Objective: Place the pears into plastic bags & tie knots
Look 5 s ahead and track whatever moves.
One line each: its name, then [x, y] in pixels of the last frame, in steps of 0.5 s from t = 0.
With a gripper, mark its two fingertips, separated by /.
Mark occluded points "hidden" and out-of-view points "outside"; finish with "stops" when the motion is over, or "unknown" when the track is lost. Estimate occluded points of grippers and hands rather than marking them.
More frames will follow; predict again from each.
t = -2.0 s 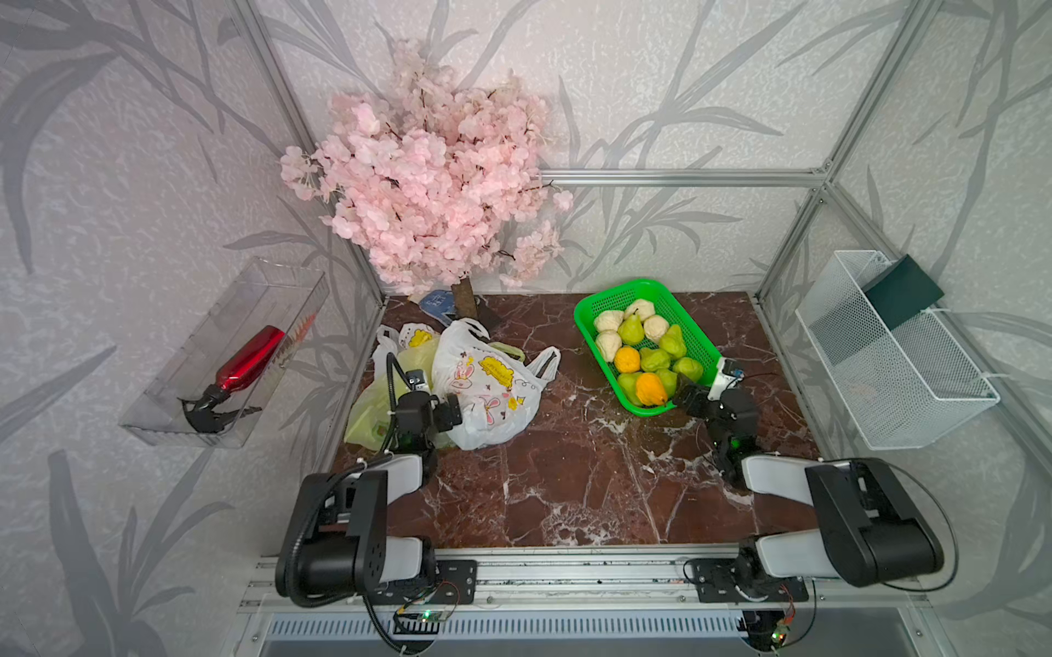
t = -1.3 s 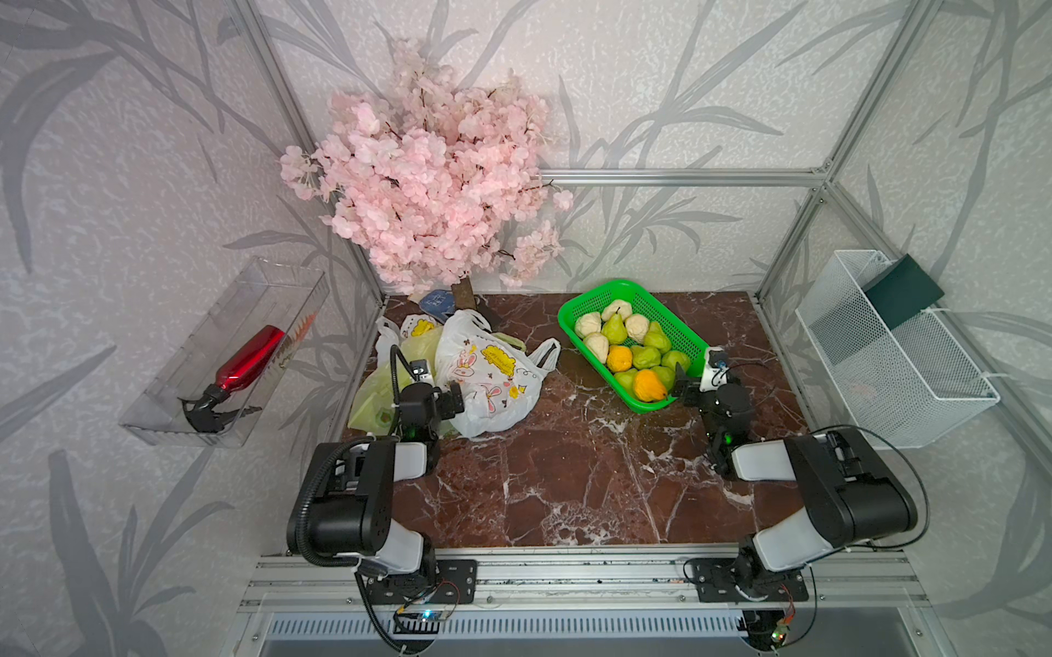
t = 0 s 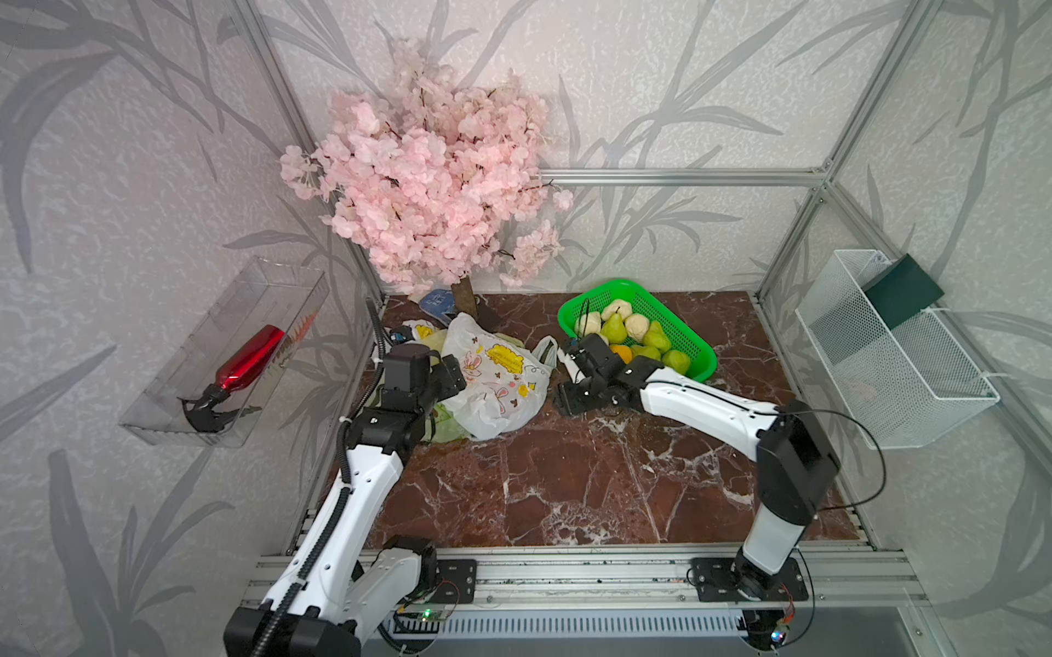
white printed plastic bag: [496, 378] [496, 379] [495, 379] [546, 416] [554, 422] [565, 413] [569, 411] [551, 378] [549, 366] [552, 378] [554, 390]
yellow-green plastic bag: [424, 399] [426, 399] [427, 399] [450, 414] [452, 412] [448, 405] [444, 404] [447, 414] stops
robot's left gripper: [422, 376]/[455, 363] [430, 379]/[463, 369] [438, 365]/[456, 358] [449, 353]/[484, 340] [450, 371]/[487, 357] [485, 431]/[519, 413] [520, 413]/[521, 412] [509, 332]/[510, 332] [523, 323]/[524, 324] [526, 338]/[527, 338] [527, 337]/[528, 337]
robot's right gripper: [554, 402]/[578, 396] [541, 392]/[575, 396] [532, 396]/[536, 395] [590, 414]/[591, 413] [599, 393]/[601, 391] [608, 388]/[610, 387] [608, 393]/[609, 392] [648, 406]/[667, 407] [649, 368]/[674, 374] [641, 388]/[668, 390] [650, 382]/[676, 384]

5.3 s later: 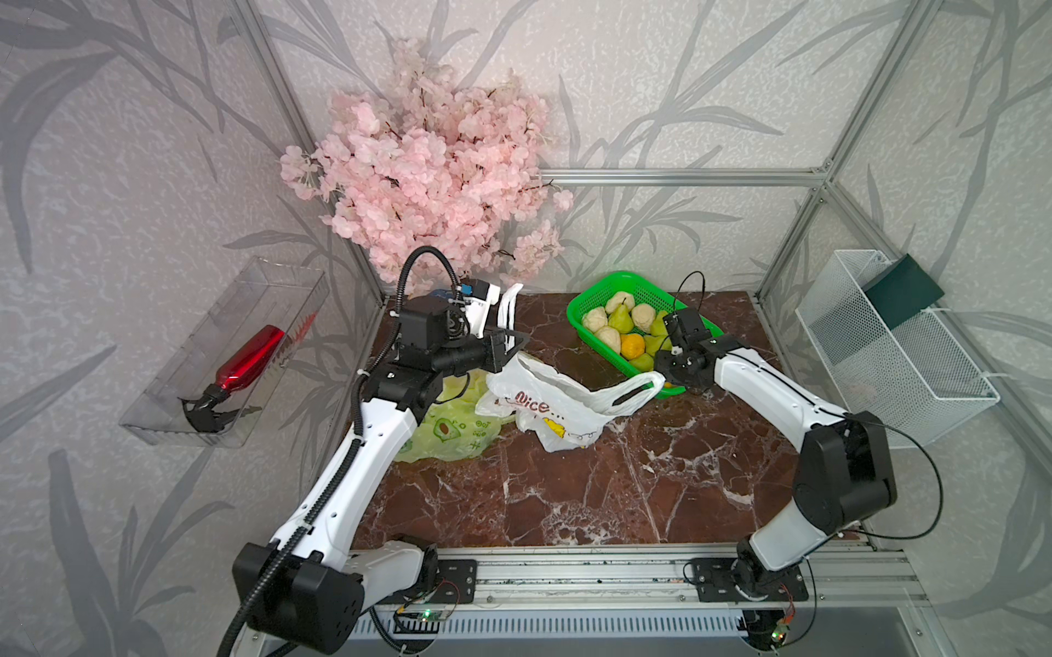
white printed plastic bag: [556, 397] [556, 397] [558, 397] [559, 396] [559, 395] [557, 401] [539, 412] [531, 419] [523, 415] stops
orange pear: hidden hidden [668, 374] [667, 375] [652, 388] [616, 439] [610, 489] [617, 516] [614, 515] [608, 502] [607, 493]
green pear: hidden hidden hidden hidden [661, 363] [596, 368] [561, 406] hidden [554, 432] hidden hidden
robot's left gripper: [527, 337]/[528, 337] [527, 337]/[528, 337] [529, 339]/[529, 339] [530, 344]/[530, 344] [529, 346]/[529, 346] [535, 350]/[535, 350] [536, 350]/[537, 350] [516, 344]/[517, 344] [496, 339]/[497, 339] stops
robot's right gripper: [658, 372]/[685, 375] [661, 371]/[667, 371] [659, 352]/[685, 356] [657, 364]/[685, 366] [651, 345]/[674, 345] [580, 361]/[599, 356] [541, 418]/[561, 415] [579, 412]/[607, 404] [629, 544]/[658, 508] [603, 532]/[630, 498] [596, 505]/[618, 485]

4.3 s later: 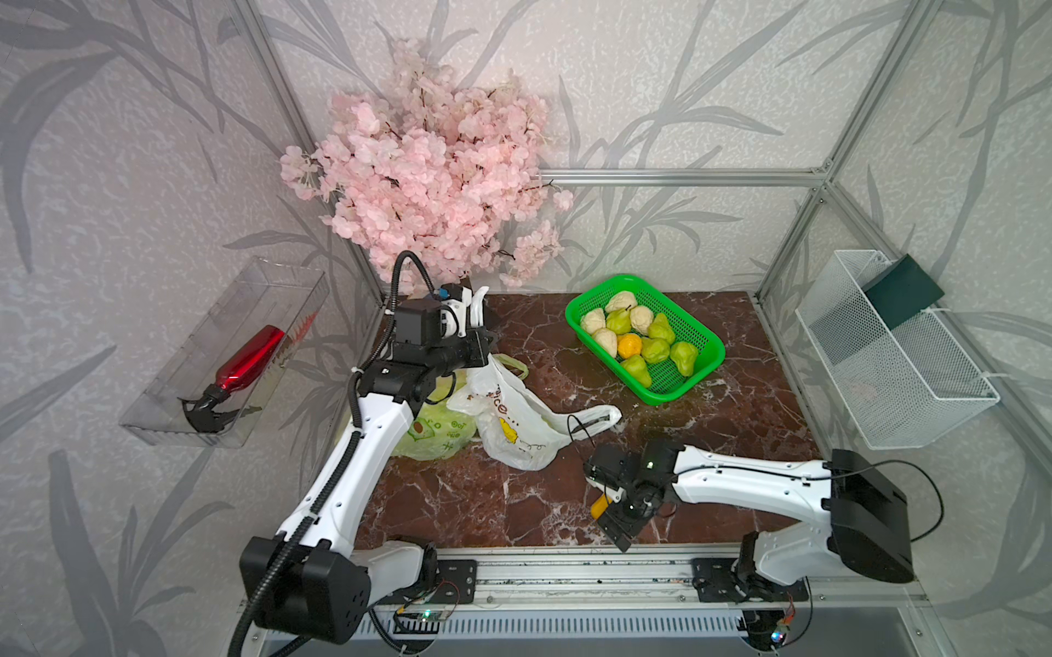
white printed plastic bag: [519, 412] [519, 412] [520, 412] [526, 409] [533, 403] [533, 393] [535, 386] stops
orange pear: [608, 506] [607, 496] [597, 465] [562, 413] [541, 417] hidden hidden hidden hidden hidden hidden
robot's left gripper: [494, 337]/[495, 337] [496, 339]/[497, 339] [499, 339]/[500, 339] [538, 339]/[539, 339] [562, 363]/[563, 363] [564, 349]/[565, 349] [529, 341]/[530, 341] stops
robot's right gripper: [611, 540]/[640, 504] [596, 507]/[624, 481] [591, 492]/[607, 475] [547, 428]/[564, 423] [542, 401]/[558, 409] [524, 385]/[554, 390] [592, 337]/[618, 344] [609, 341]/[638, 342] [616, 342]/[644, 341] [642, 345]/[672, 346] [644, 356]/[670, 356]

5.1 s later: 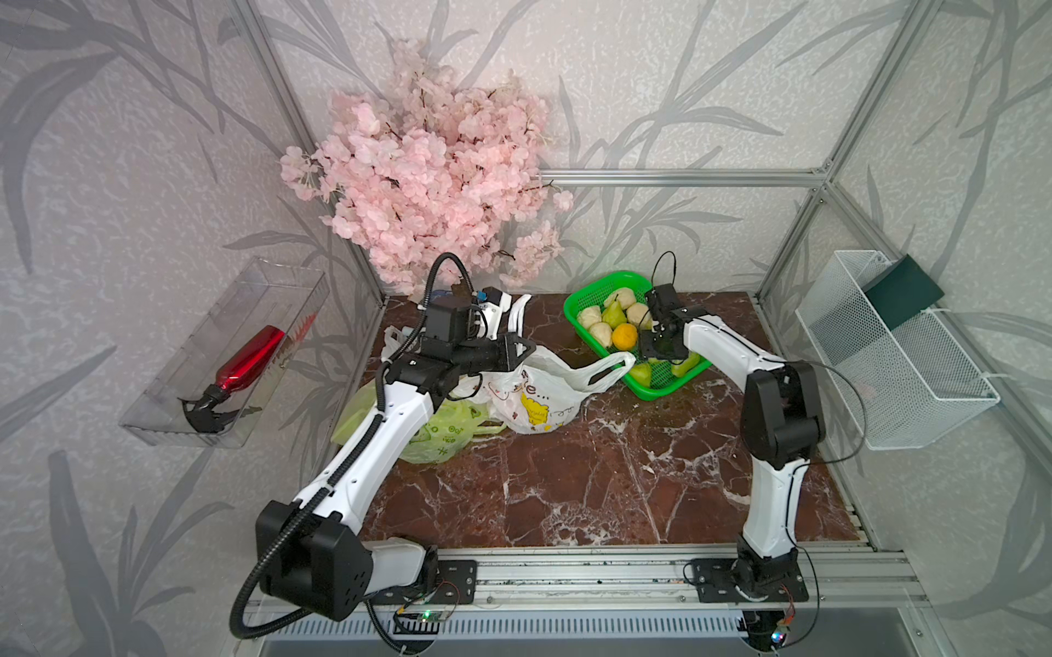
orange pear: [625, 337] hidden hidden hidden hidden [631, 348] [602, 363] [544, 386] [534, 383] stops
green pear: [653, 348] [603, 366] [554, 384] hidden hidden hidden hidden hidden hidden hidden hidden
robot's right gripper: [642, 352]/[668, 351] [553, 376]/[577, 365] [533, 395]/[552, 393] [548, 374]/[579, 369] [619, 335]/[652, 336] [622, 344]/[642, 342] [600, 339]/[619, 333] [540, 392]/[555, 387] [521, 370]/[542, 368] [596, 372]/[629, 370] [590, 356]/[612, 357]

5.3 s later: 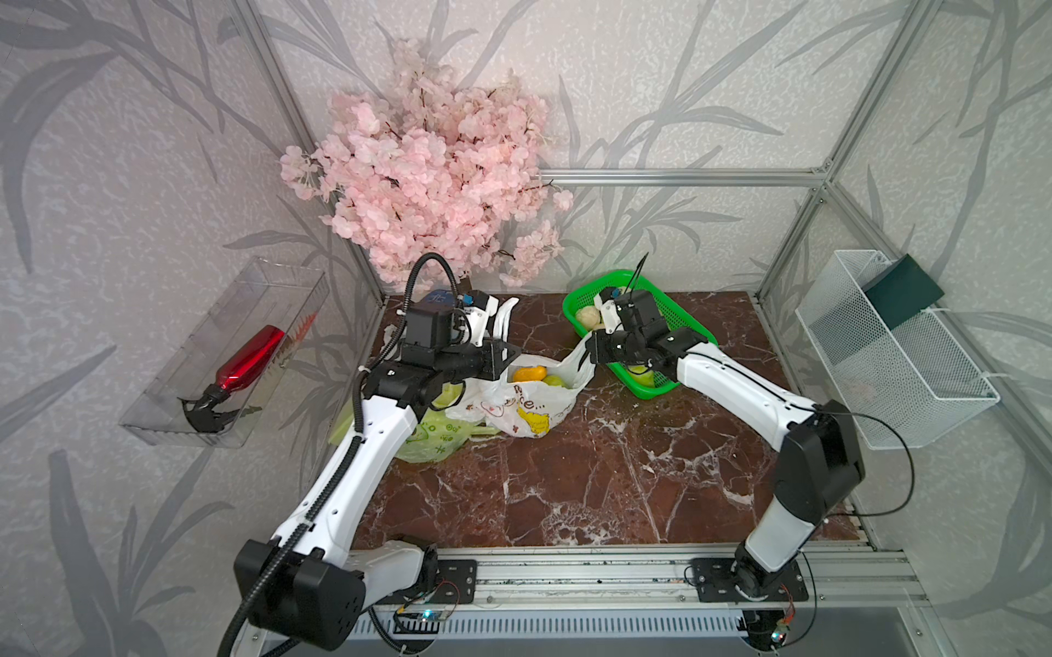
white printed plastic bag: [524, 391] [566, 380] [586, 399] stops
yellow-green plastic bag: [413, 420] [453, 428] [460, 427] stops
robot's left gripper: [518, 351]/[518, 351] [515, 360]/[516, 360] [540, 368]/[541, 368] [554, 348]/[554, 349] [562, 353]/[562, 354] [557, 359]/[559, 361] [558, 349]/[565, 354] [559, 342]/[560, 342] [544, 342]/[545, 342] [549, 349]/[550, 349] [557, 353]/[557, 353]
robot's right gripper: [585, 345]/[586, 344] [602, 300]/[603, 300] [627, 337]/[642, 336] [585, 338]/[615, 324] [539, 319]/[560, 316] [549, 319]/[551, 319] [552, 315]/[553, 315] [557, 313]/[569, 314] [653, 344]/[670, 341] [613, 365]/[634, 352] [611, 352]/[612, 351]

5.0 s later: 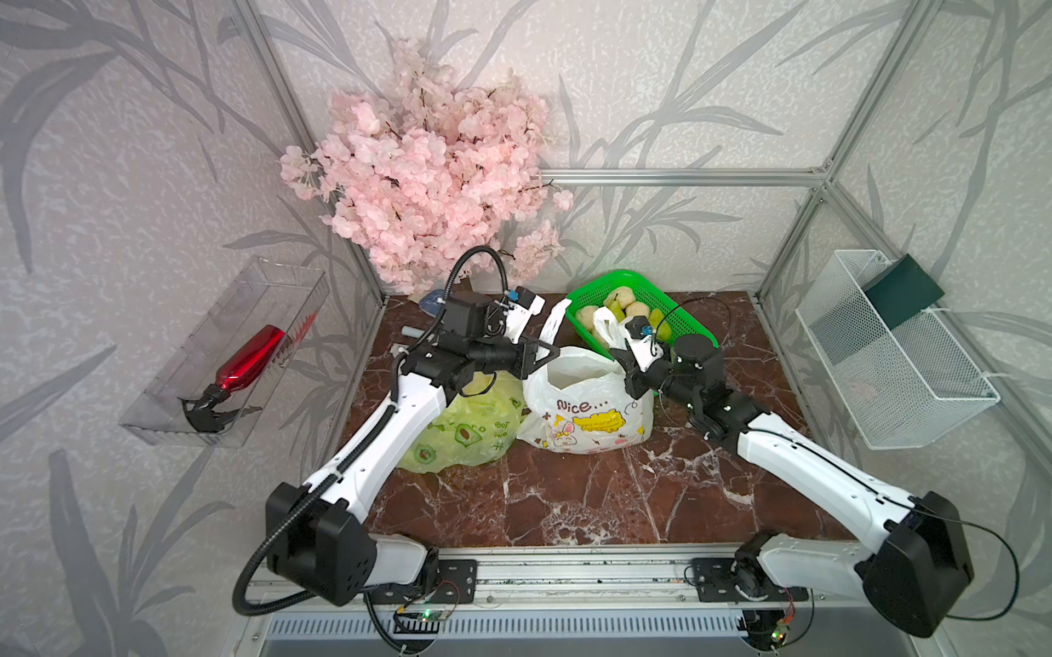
robot's left gripper: [559, 352]/[559, 352] [576, 364]/[581, 370] [578, 350]/[584, 359] [581, 352]/[581, 353] [581, 356]/[581, 356] [577, 352]/[577, 353] [575, 351]/[576, 351] [572, 361]/[573, 361] [564, 363]/[565, 363] stops
robot's right gripper: [609, 352]/[611, 351] [581, 363]/[582, 362] [575, 373]/[576, 372] [598, 347]/[614, 335] [568, 322]/[579, 321] [582, 322]/[583, 322] [592, 348]/[593, 347] [568, 380]/[569, 379] [569, 391]/[570, 390] [555, 386]/[555, 385] [553, 393]/[553, 392]

